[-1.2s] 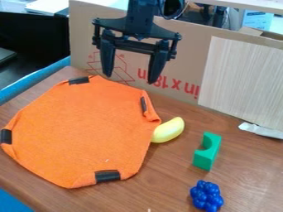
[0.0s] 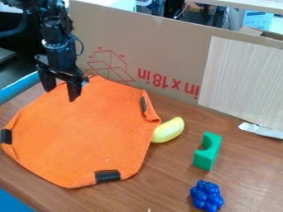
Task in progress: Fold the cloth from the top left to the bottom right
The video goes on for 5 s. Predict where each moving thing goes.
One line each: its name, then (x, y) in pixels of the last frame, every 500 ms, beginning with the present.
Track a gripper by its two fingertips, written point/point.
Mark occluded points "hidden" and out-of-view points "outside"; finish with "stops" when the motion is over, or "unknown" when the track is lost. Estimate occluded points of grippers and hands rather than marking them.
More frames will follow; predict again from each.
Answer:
orange cloth: (82, 131) (82, 131) (82, 131) (82, 131) (82, 131) (82, 132) (84, 134) (87, 139) (90, 147) (92, 154) (91, 156)
yellow toy banana: (167, 131) (167, 131) (167, 131) (167, 131) (167, 131) (167, 131) (167, 131) (167, 131) (169, 133) (172, 137) (174, 139)
black robot gripper: (49, 92)/(73, 101) (58, 75)/(74, 87) (60, 73)/(74, 83) (64, 73)/(77, 82) (69, 77)/(80, 85) (72, 83)/(79, 88) (82, 89)/(86, 91) (104, 105)/(107, 108) (117, 140)/(120, 144) (116, 160)/(118, 165) (113, 162)/(115, 168)

